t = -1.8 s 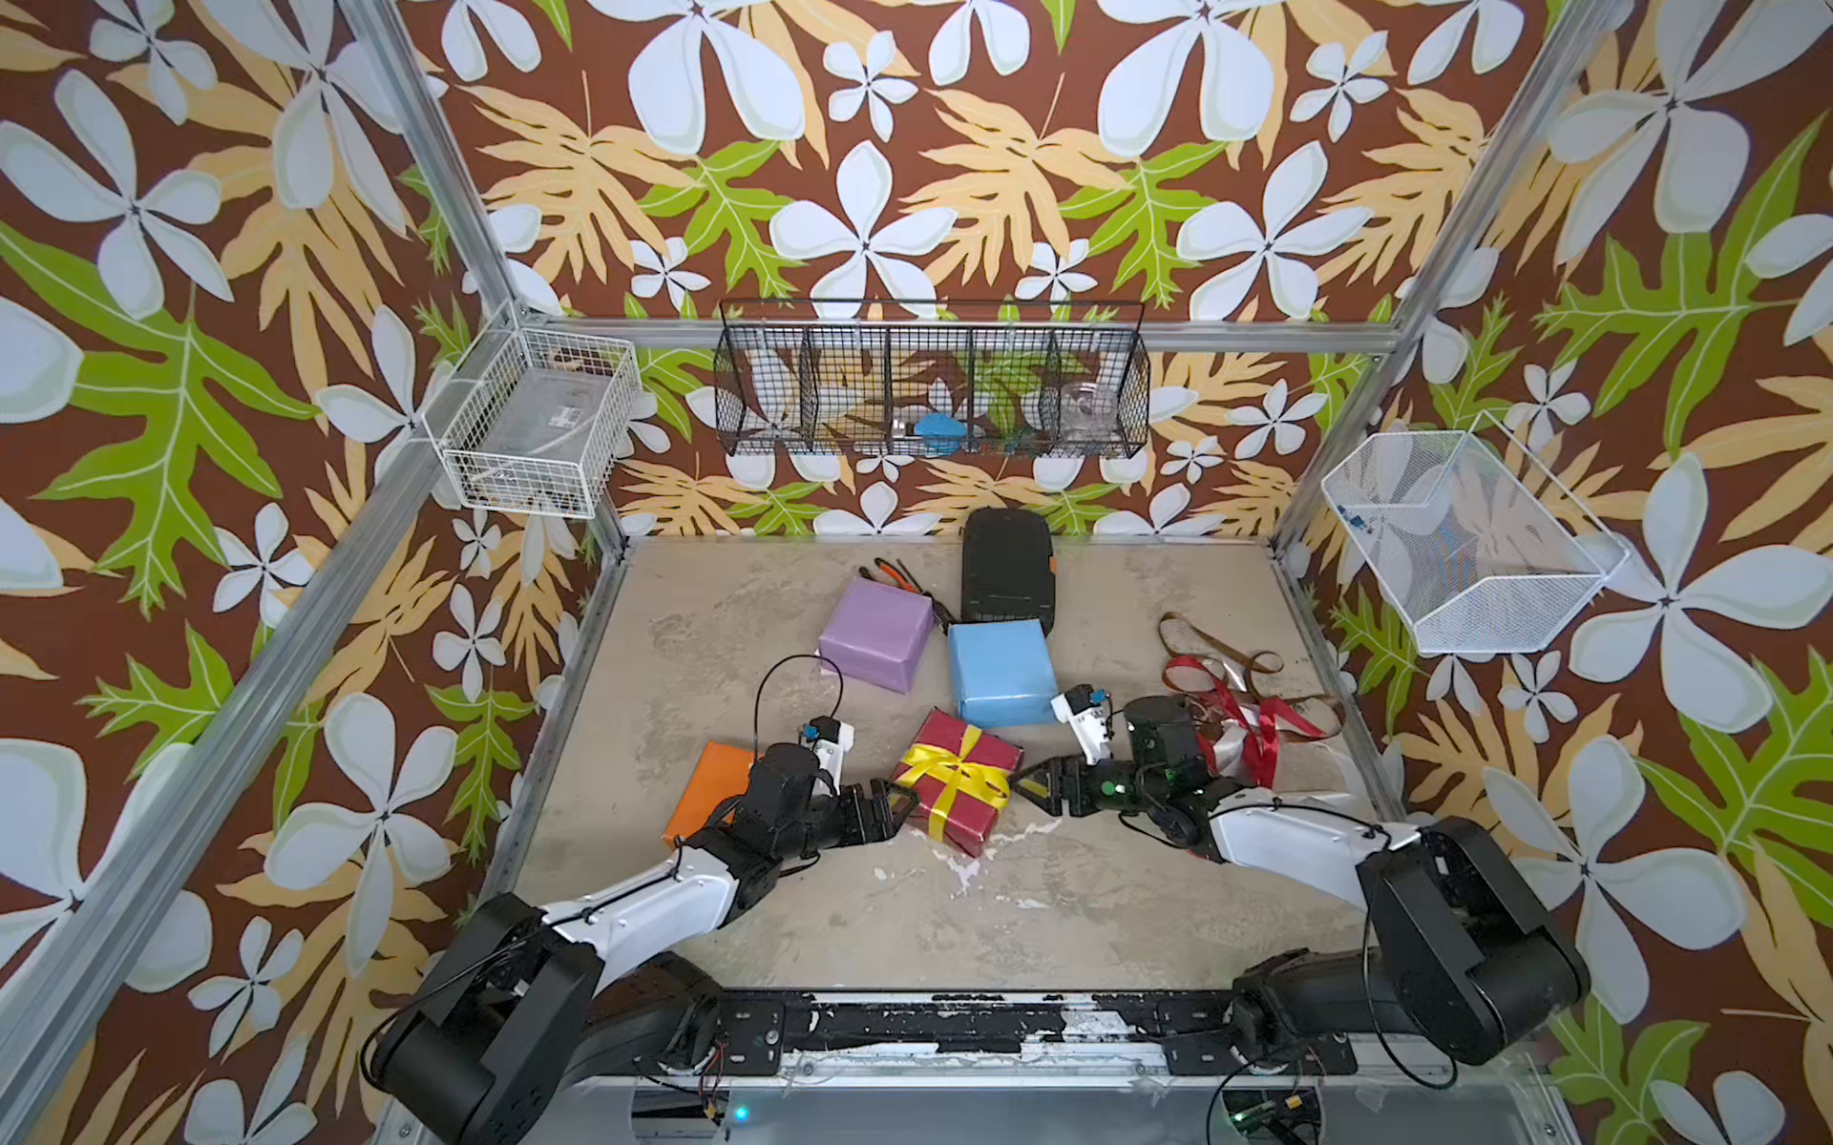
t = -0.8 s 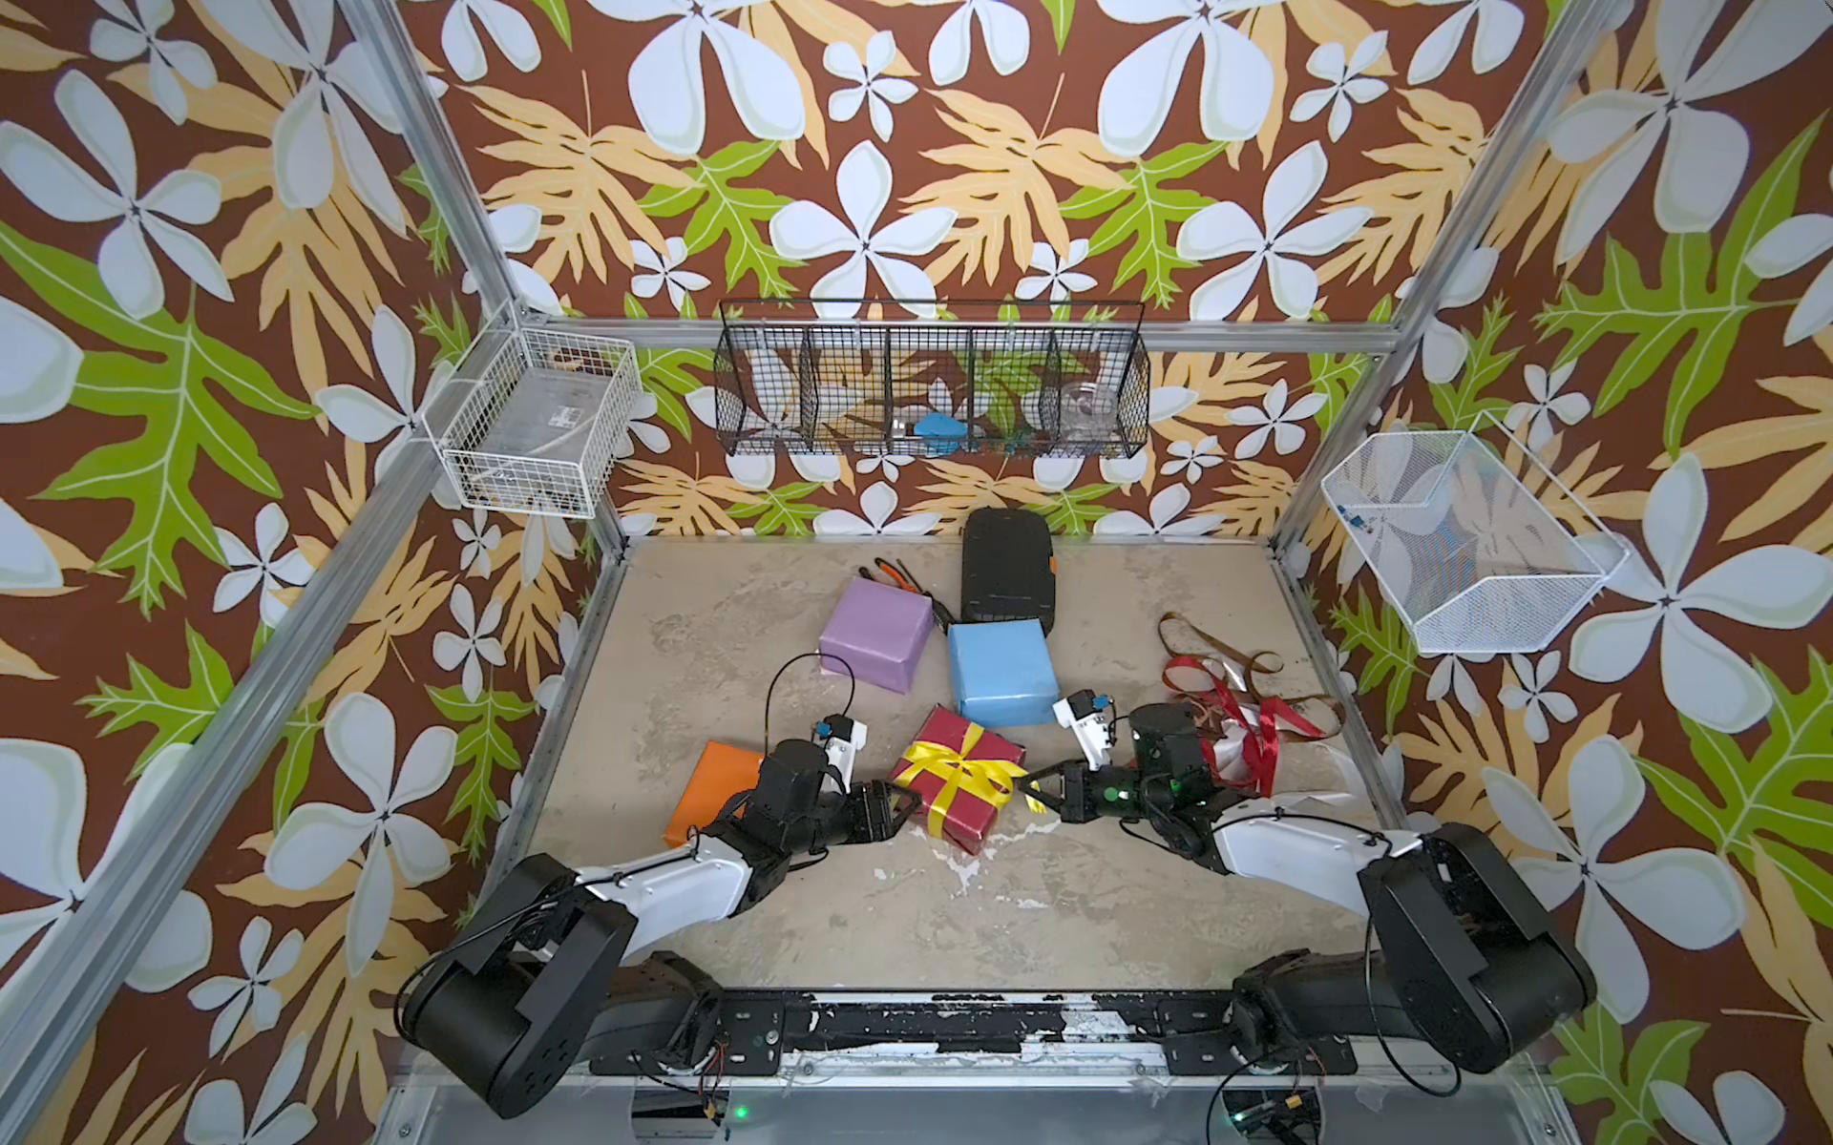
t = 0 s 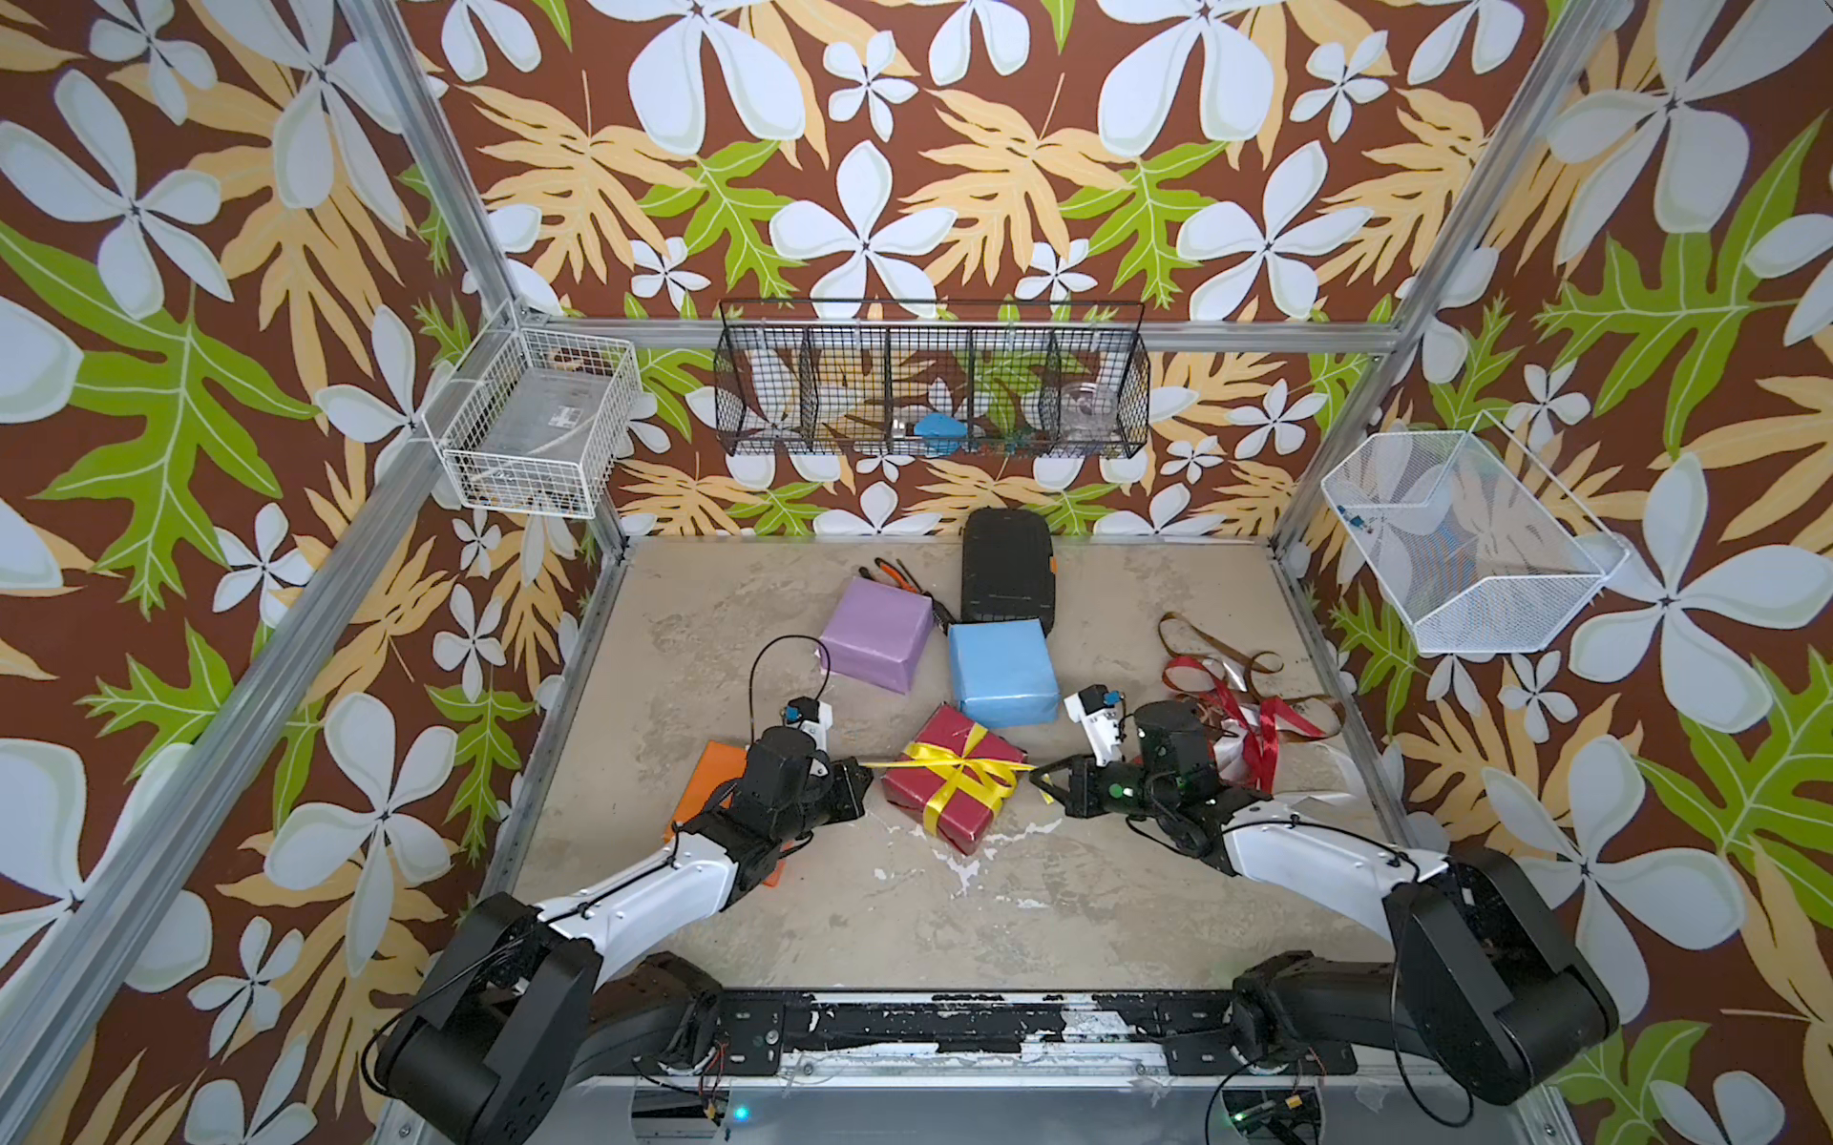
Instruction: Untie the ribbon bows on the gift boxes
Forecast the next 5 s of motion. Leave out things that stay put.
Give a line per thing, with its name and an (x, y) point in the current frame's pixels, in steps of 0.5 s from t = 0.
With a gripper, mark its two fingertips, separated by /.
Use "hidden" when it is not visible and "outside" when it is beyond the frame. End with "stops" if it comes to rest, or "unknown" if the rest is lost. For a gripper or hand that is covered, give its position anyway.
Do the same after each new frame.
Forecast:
robot's left gripper: (869, 773)/(871, 772) (832, 732)/(833, 732) (746, 701)/(747, 700) (754, 705)/(800, 672) (849, 729)/(883, 719) (888, 759)/(920, 755) (897, 771)/(931, 769) (893, 772)/(933, 768) (908, 789)/(948, 787) stops
robot's right gripper: (1031, 776)/(1032, 776) (1070, 757)/(1070, 757) (1151, 717)/(1151, 717) (1103, 715)/(1154, 724) (983, 773)/(997, 771) (953, 755)/(967, 756) (944, 741)/(951, 742) (963, 738)/(975, 739) (960, 762)/(975, 763) (938, 738)/(949, 739) (922, 700)/(928, 698)

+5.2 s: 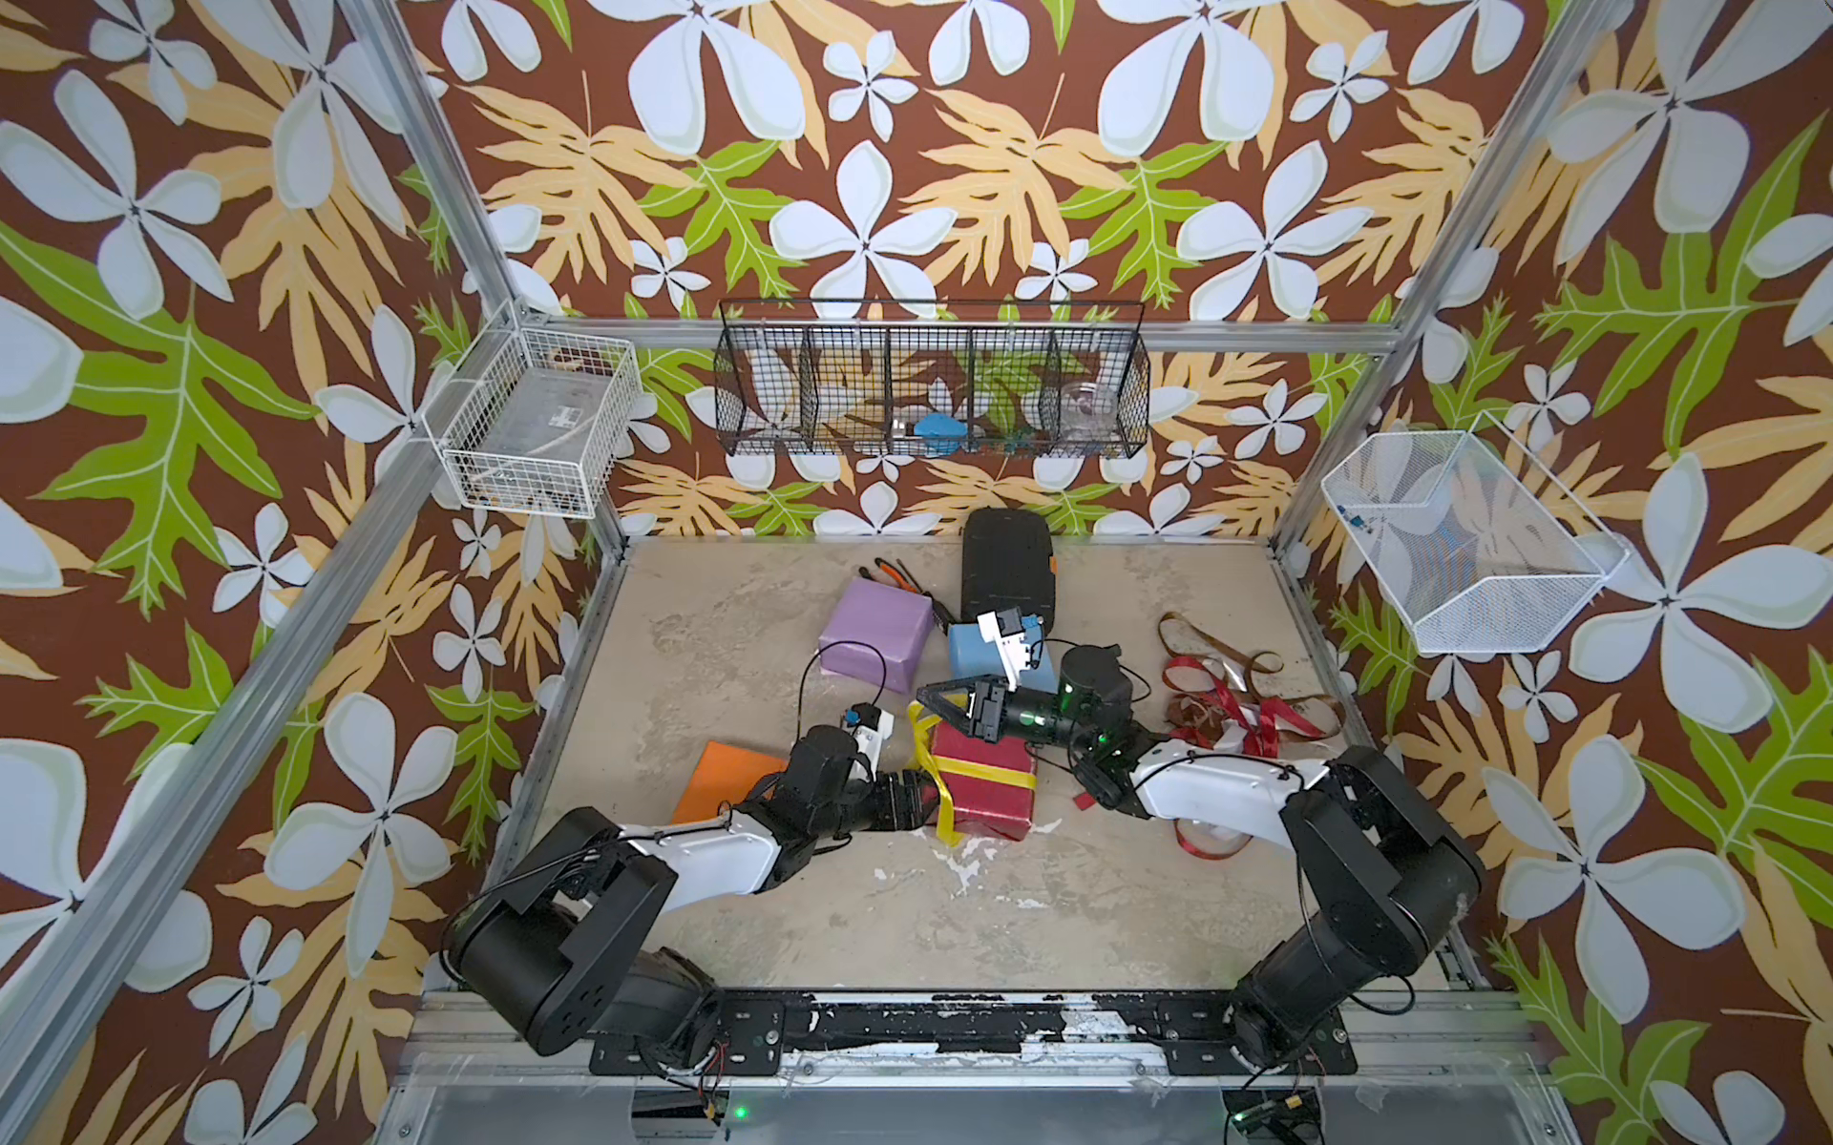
robot's left gripper: (908, 792)/(946, 791) (894, 796)/(935, 796) (844, 785)/(902, 778) (845, 797)/(902, 789) (876, 807)/(922, 797) (918, 834)/(958, 817) (924, 801)/(963, 778) (897, 772)/(943, 753) (879, 789)/(923, 779) (873, 786)/(920, 777) (860, 782)/(910, 776)
robot's right gripper: (918, 694)/(927, 691) (950, 758)/(970, 752) (913, 759)/(934, 751) (939, 692)/(971, 685) (1002, 702)/(1041, 691) (981, 722)/(1019, 706) (986, 776)/(1014, 766) (996, 765)/(1026, 756) (955, 784)/(977, 774) (934, 785)/(962, 768) (931, 773)/(942, 768)

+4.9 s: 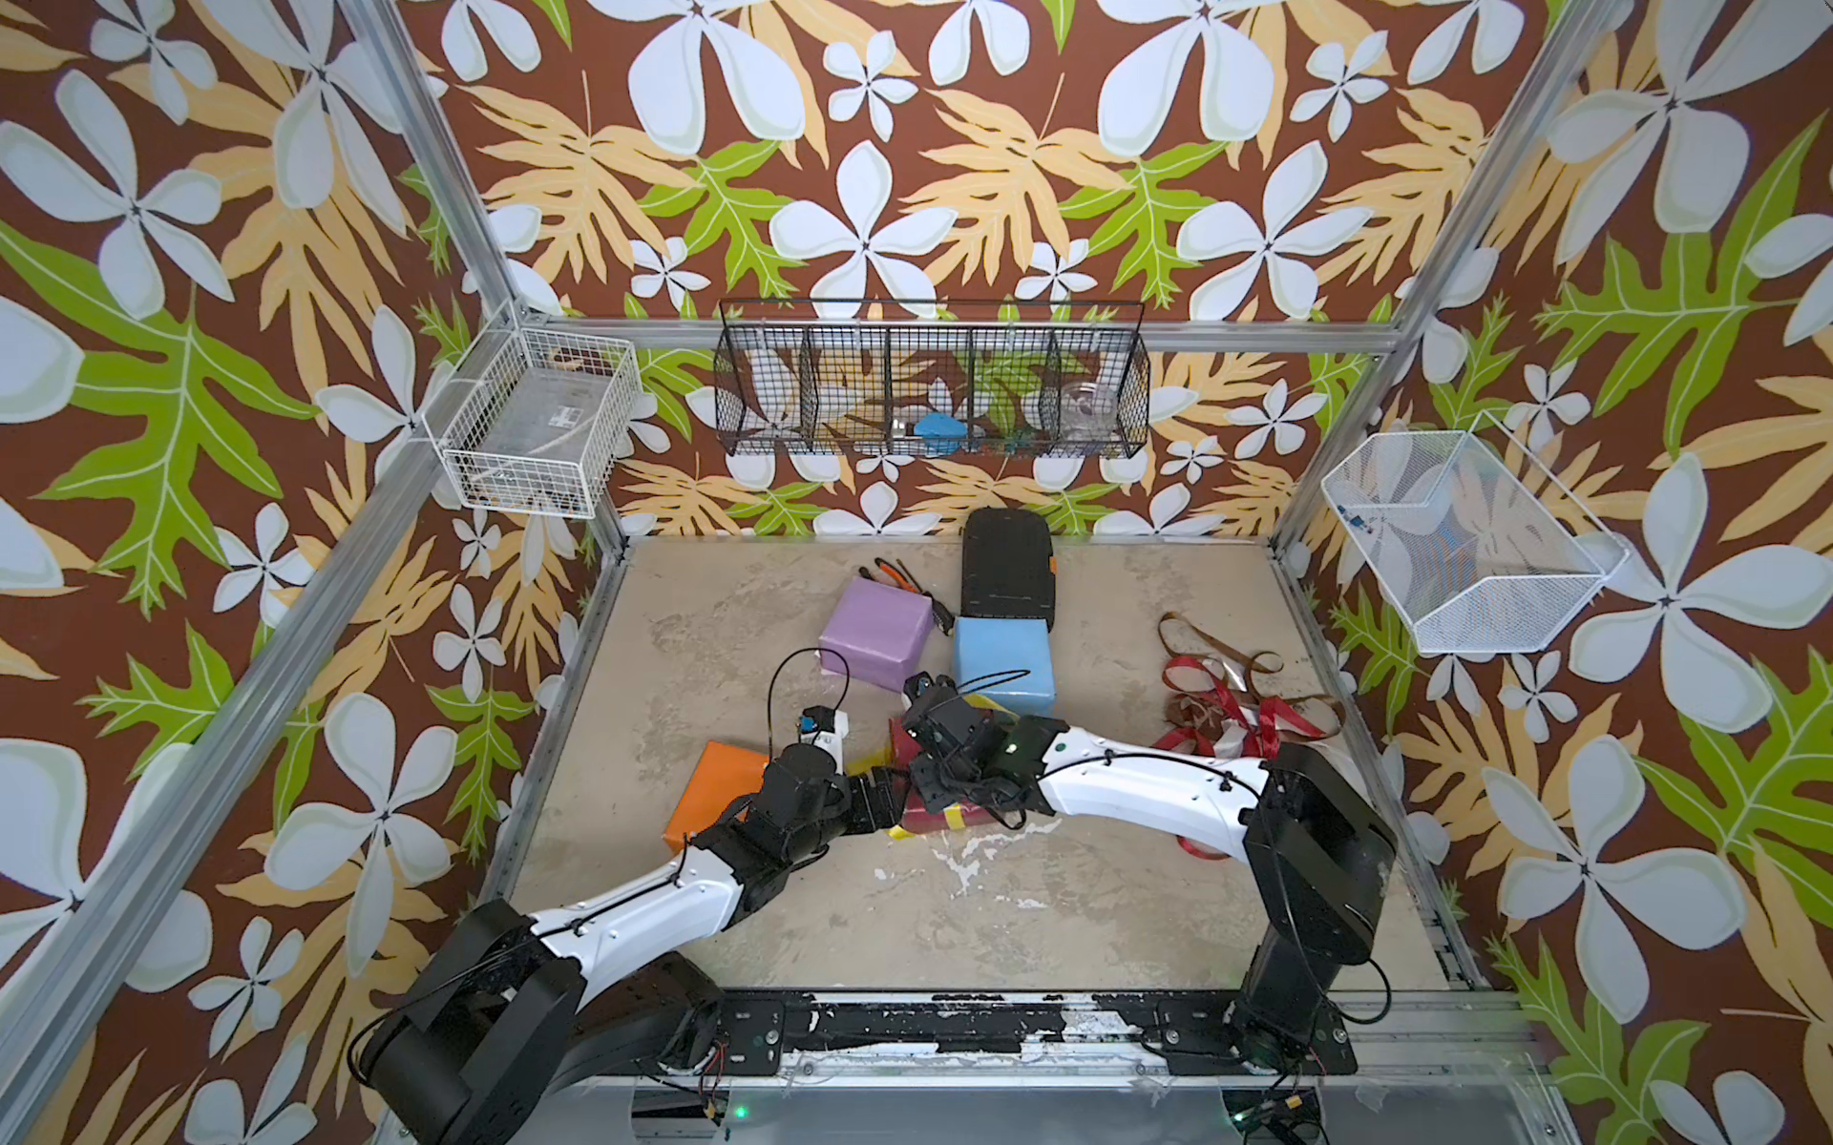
yellow ribbon: (939, 773) (936, 787) (932, 801) (931, 813) (934, 804) (928, 761) (936, 727) (924, 731) (919, 735) (919, 736) (924, 706)
robot's left gripper: (862, 783)/(911, 776) (861, 789)/(910, 781) (867, 785)/(918, 777) (881, 796)/(933, 787) (878, 792)/(931, 782) (877, 788)/(932, 779) (879, 785)/(934, 777) (872, 752)/(930, 744) (863, 759)/(924, 749) (876, 756)/(933, 743) (883, 753)/(939, 741)
robot's right gripper: (930, 776)/(944, 769) (937, 770)/(938, 770) (926, 786)/(926, 786) (923, 778)/(923, 778) (917, 721)/(917, 721) (919, 655)/(919, 655) (914, 655)/(914, 655) (907, 625)/(907, 625) (908, 645)/(908, 644) (911, 639)/(911, 639) (917, 585)/(917, 585)

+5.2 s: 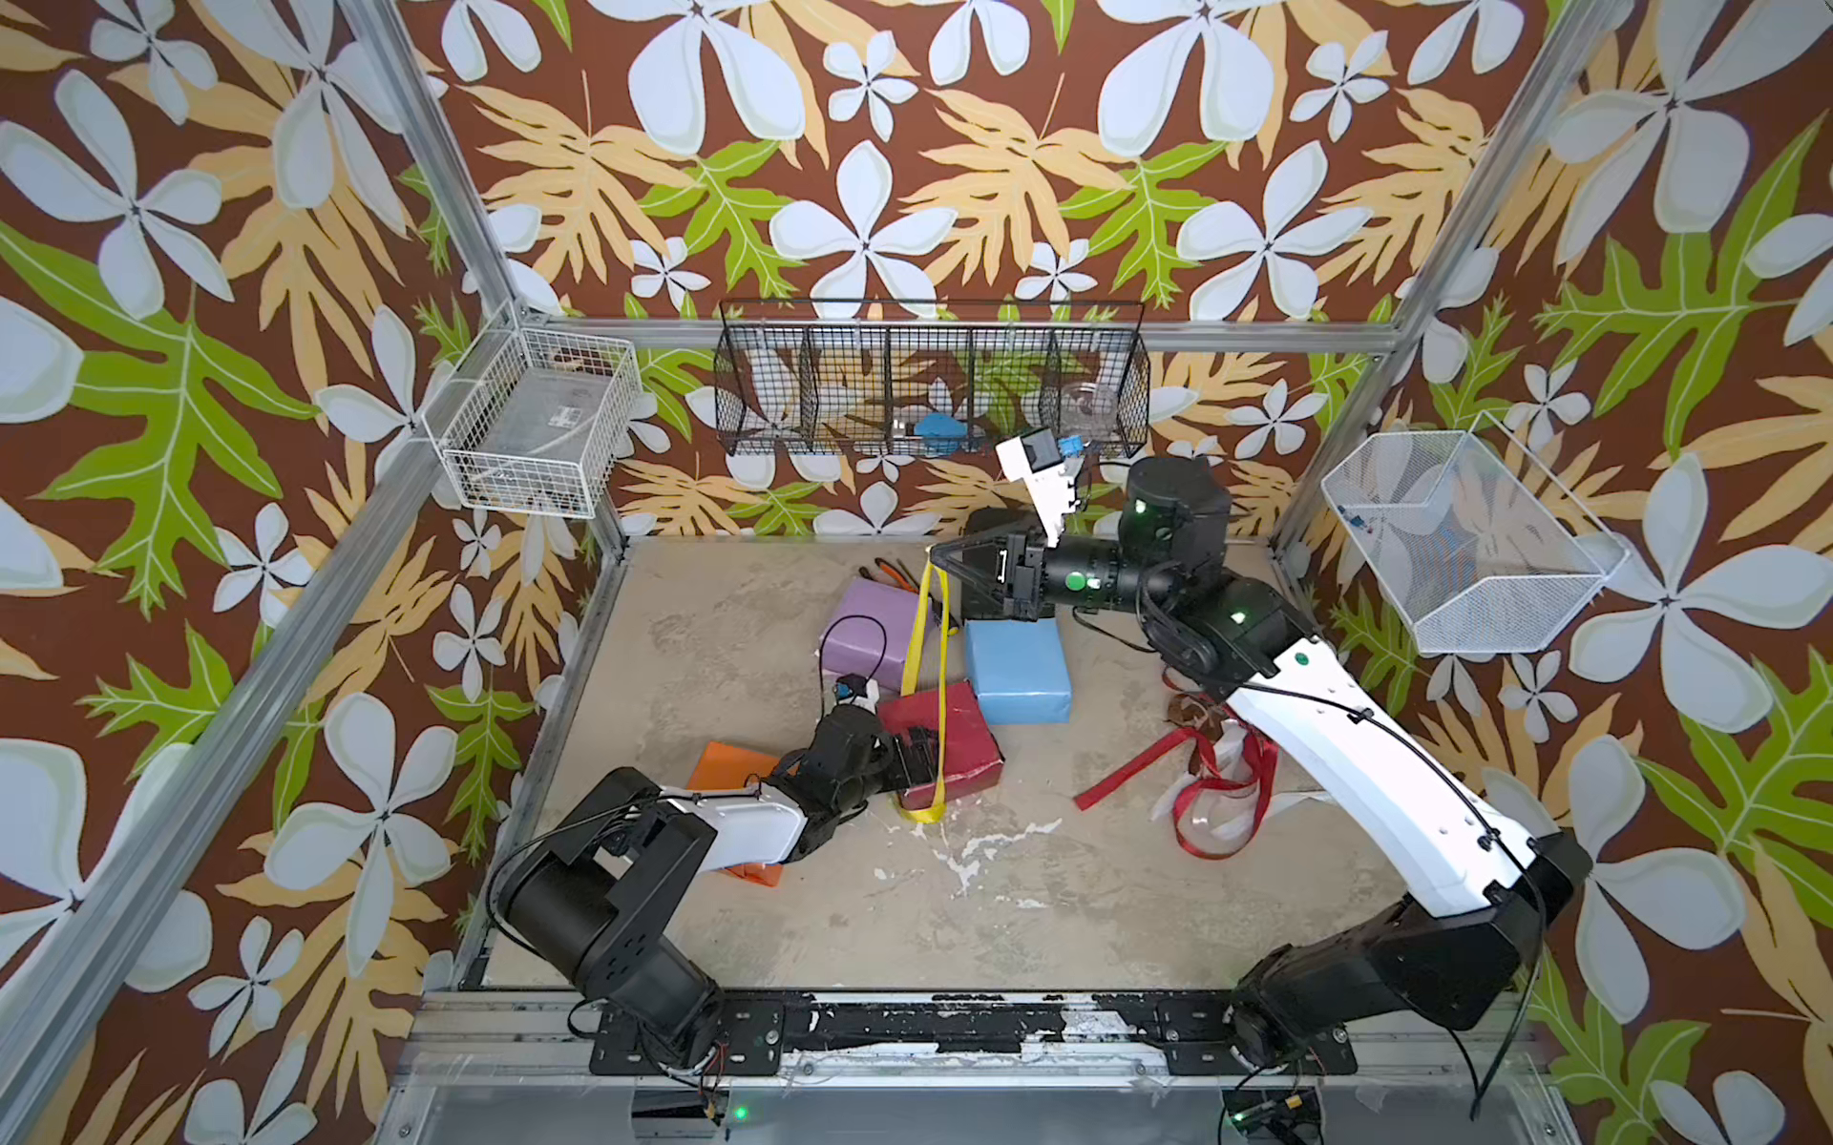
yellow ribbon: (928, 687) (951, 644) (961, 617) (954, 649) (963, 632) (1006, 597) (1083, 661) (1106, 721) (1120, 744) (1126, 730) (1125, 715)
robot's left gripper: (882, 752)/(939, 740) (886, 745)/(943, 735) (890, 746)/(947, 736) (891, 717)/(951, 711) (901, 710)/(963, 710) stops
robot's right gripper: (931, 554)/(931, 554) (972, 492)/(972, 492) (954, 511)/(955, 511) (959, 498)/(959, 498) (966, 488)/(967, 488) (1066, 412)/(1066, 412) (1179, 479)/(1179, 479) (1255, 663)/(1255, 663) (1175, 656)/(1232, 685) (996, 813)/(1019, 800) (943, 823)/(971, 797)

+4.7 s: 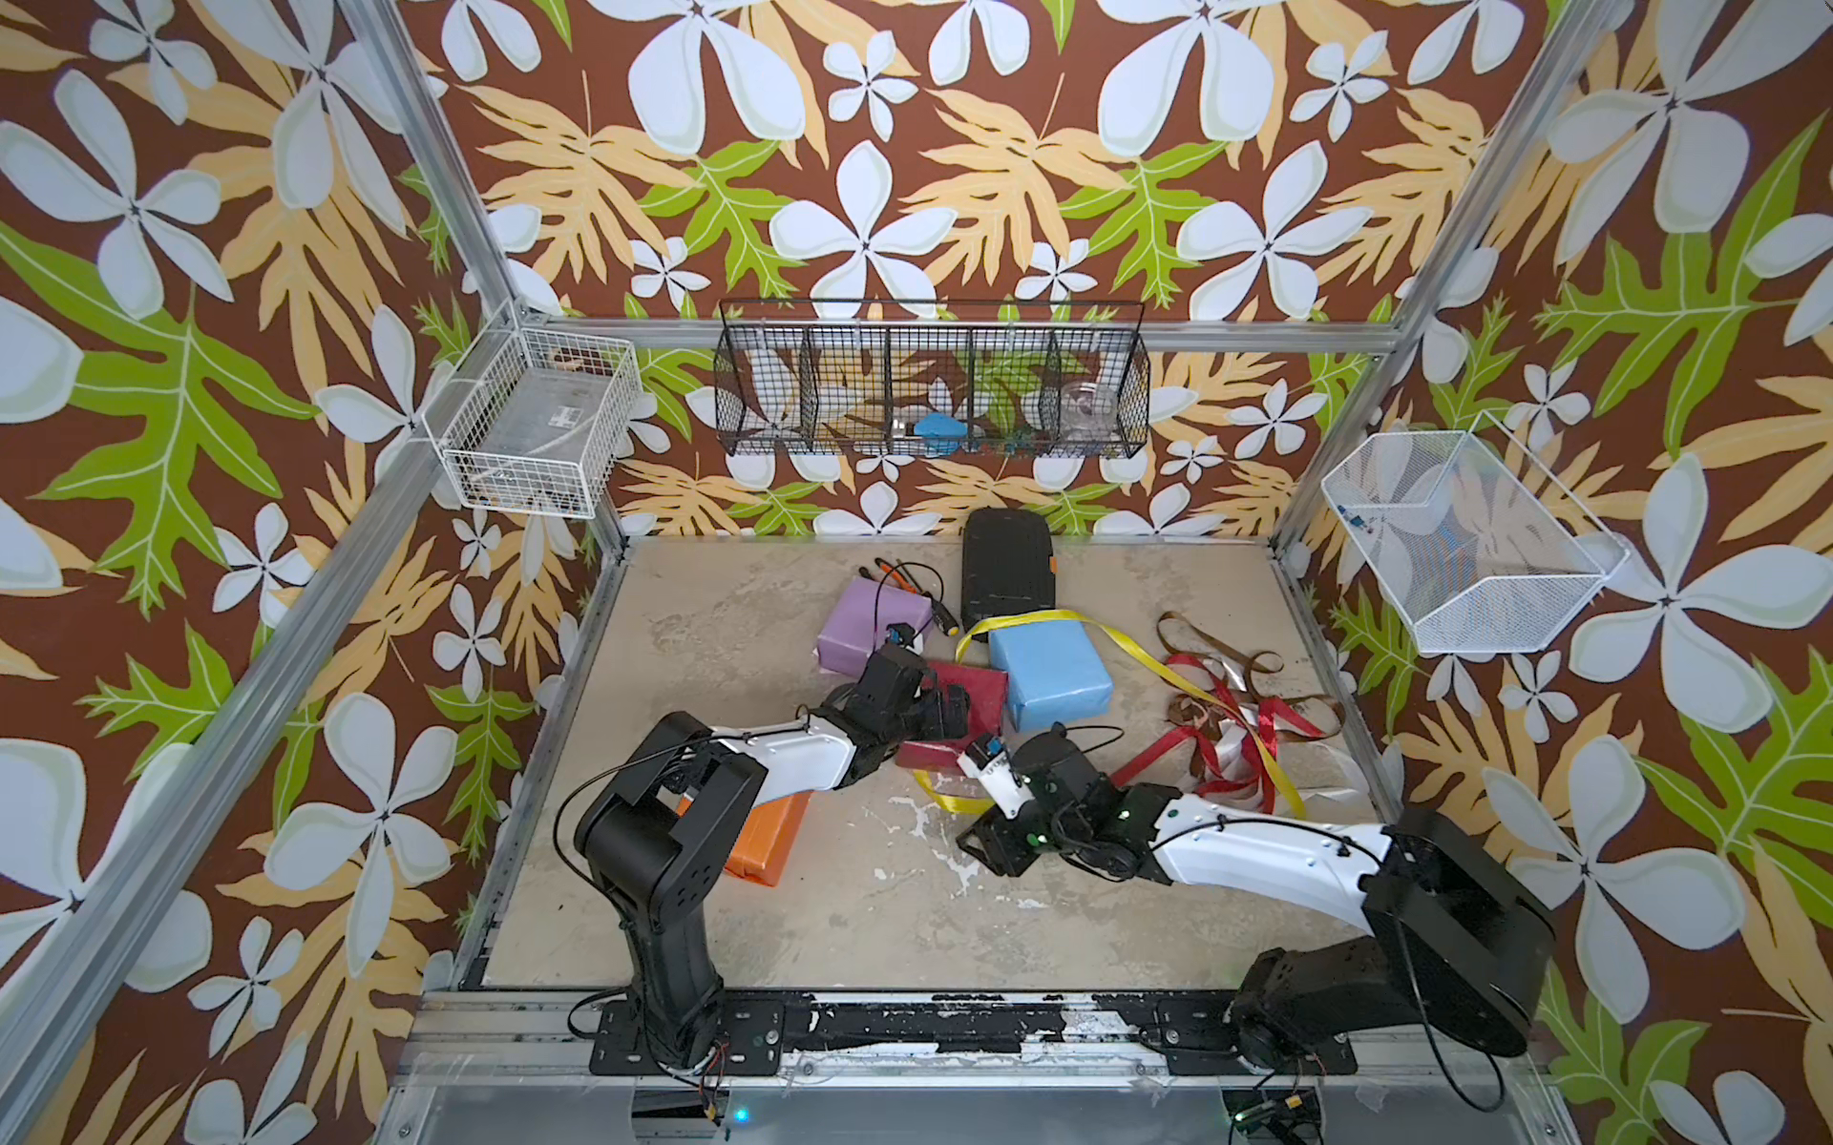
yellow ribbon: (1128, 718) (1123, 713) (1128, 718) (1126, 716) (1130, 711) (1127, 708) (1153, 705) (1156, 693) (1150, 678) (1146, 667) (1168, 702)
robot's left gripper: (905, 704)/(966, 703) (903, 702)/(964, 700) (898, 700)/(959, 698) (897, 701)/(959, 698) (898, 701)/(959, 699) (898, 701)/(959, 699) (897, 703)/(958, 701) (895, 708)/(958, 706) (862, 705)/(926, 699) (833, 701)/(898, 692) (849, 709)/(912, 701)
robot's right gripper: (961, 841)/(985, 820) (944, 809)/(968, 787) (969, 809)/(970, 808) (940, 820)/(964, 796) (959, 808)/(961, 806) (1027, 730)/(1029, 730) (1207, 650)/(1209, 650) (1144, 651)/(1207, 667) (991, 743)/(1020, 739) (886, 753)/(904, 746) (1004, 645)/(1034, 642)

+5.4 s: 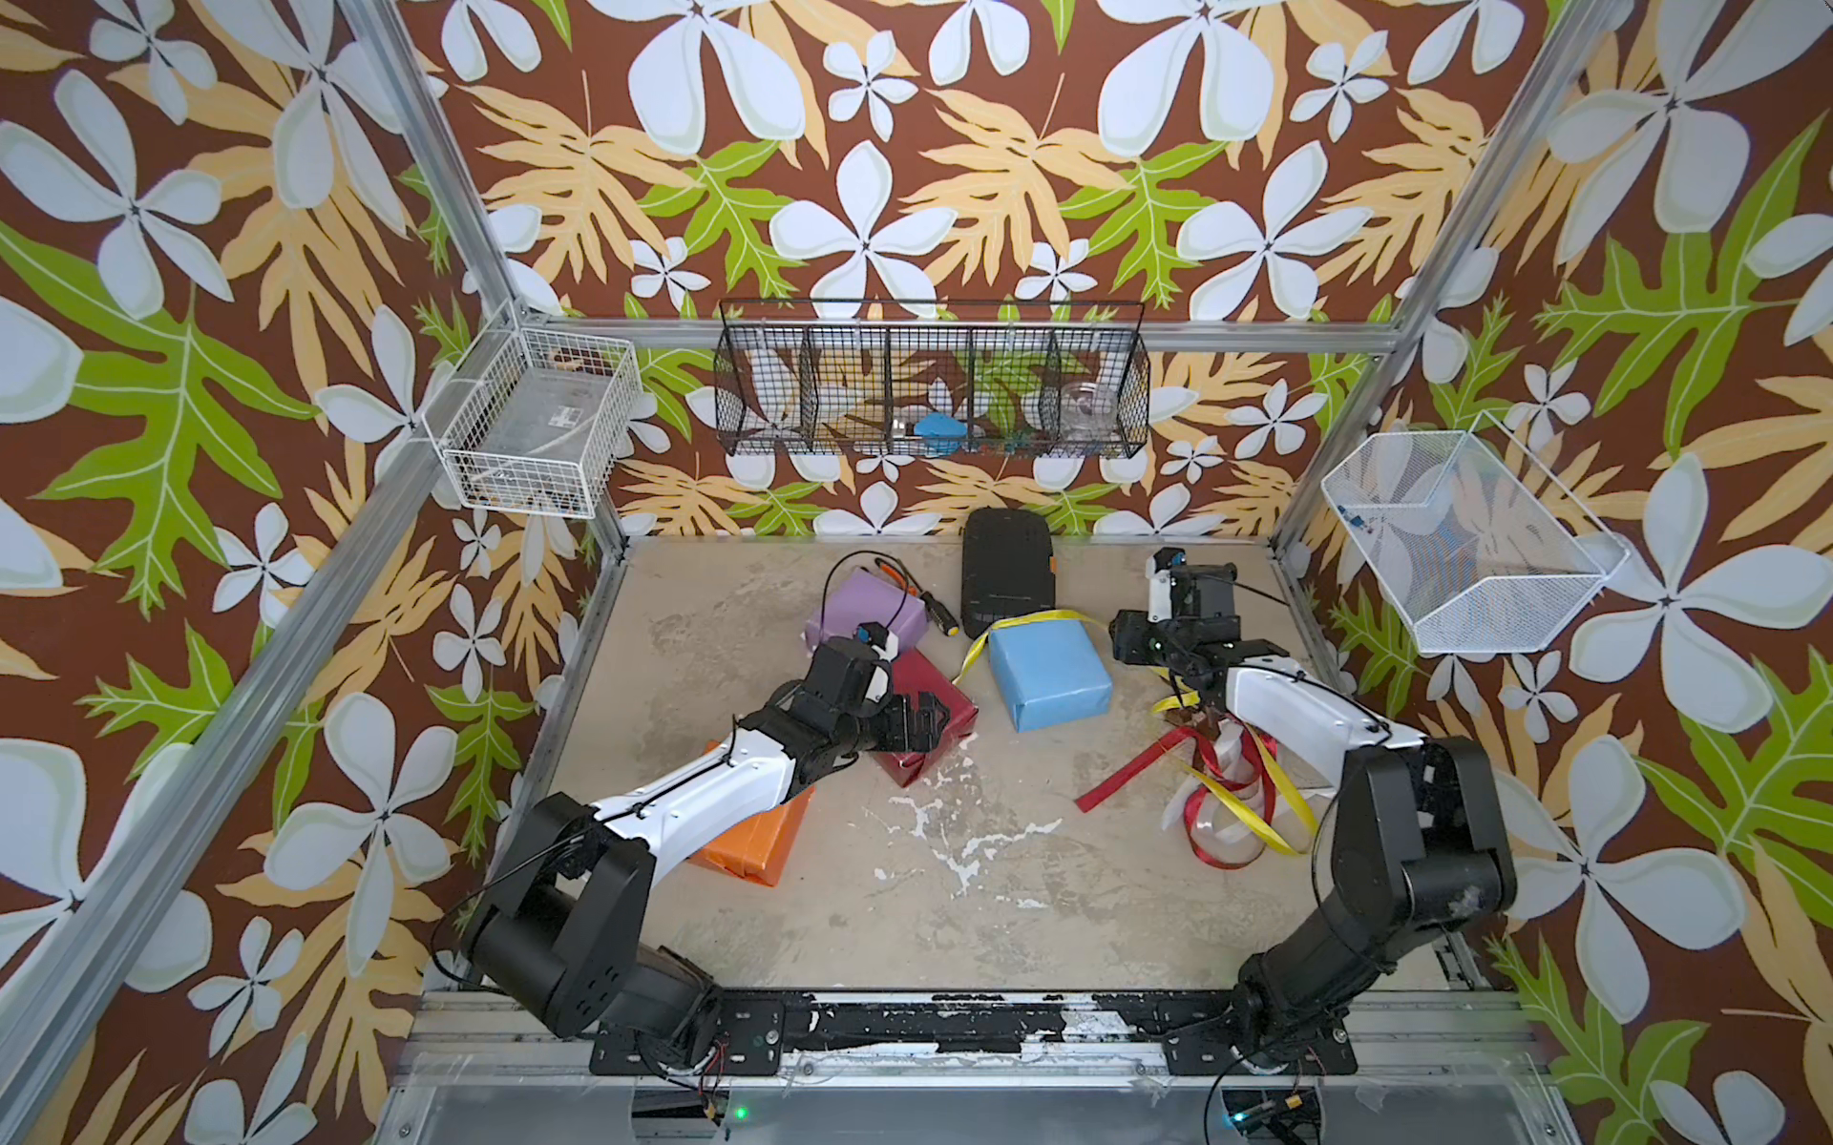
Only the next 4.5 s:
yellow ribbon: (1186, 730) (1194, 740) (1203, 750) (1195, 735) (1186, 716) (1224, 663) (1214, 706) (1214, 707) (1221, 692) (1223, 687)
robot's left gripper: (888, 713)/(949, 714) (886, 715)/(948, 717) (884, 713)/(945, 715) (884, 714)/(946, 715) (885, 712)/(946, 714) (882, 713)/(944, 715) (885, 714)/(946, 716) (861, 693)/(926, 692) (682, 711)/(753, 688) (666, 722)/(738, 702)
robot's right gripper: (1111, 626)/(1146, 629) (1097, 622)/(1140, 615) (1088, 644)/(1123, 635) (1085, 636)/(1115, 629) (1122, 620)/(1123, 620) (1268, 540)/(1269, 540) (1236, 622)/(1248, 626) (1158, 655)/(1224, 669) (1150, 713)/(1218, 711) (1160, 693)/(1231, 692)

